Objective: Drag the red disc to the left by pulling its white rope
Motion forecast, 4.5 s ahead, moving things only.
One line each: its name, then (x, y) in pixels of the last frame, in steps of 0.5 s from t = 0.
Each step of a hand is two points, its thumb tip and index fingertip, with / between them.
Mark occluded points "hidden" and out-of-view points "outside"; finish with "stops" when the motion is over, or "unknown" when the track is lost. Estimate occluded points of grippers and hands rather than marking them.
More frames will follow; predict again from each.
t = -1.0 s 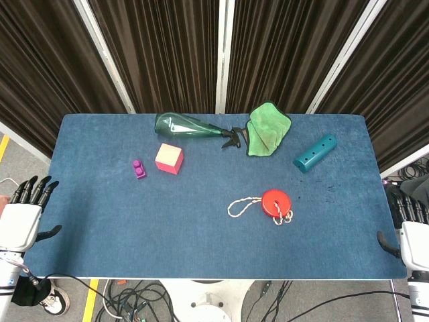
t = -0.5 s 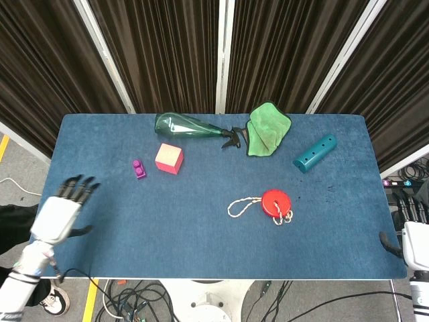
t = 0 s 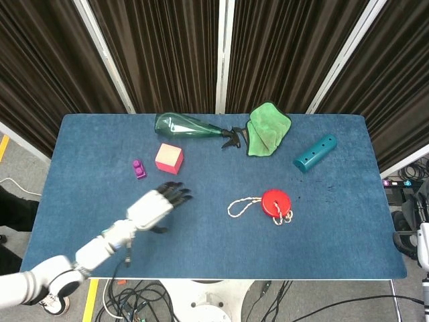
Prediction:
red disc: (276, 203) (276, 203) (276, 203) (276, 203) (271, 203) (260, 204) (154, 207) (123, 207) stops
white rope: (259, 209) (259, 209) (259, 209) (256, 209) (243, 213) (218, 205) (105, 200) (83, 199) (97, 200) (97, 202)
left robot hand: (168, 230)/(192, 197) (202, 236)/(229, 207) (212, 240)/(238, 215) (207, 235)/(234, 212) (194, 230)/(223, 205) (169, 209)/(179, 199) (52, 207)/(59, 195) (48, 197)/(50, 184) (87, 194)/(90, 169) (96, 203)/(107, 162)
right robot hand: (395, 234)/(415, 197) outside outside outside (404, 236)/(417, 197) (395, 234)/(413, 197) (392, 233)/(409, 195) stops

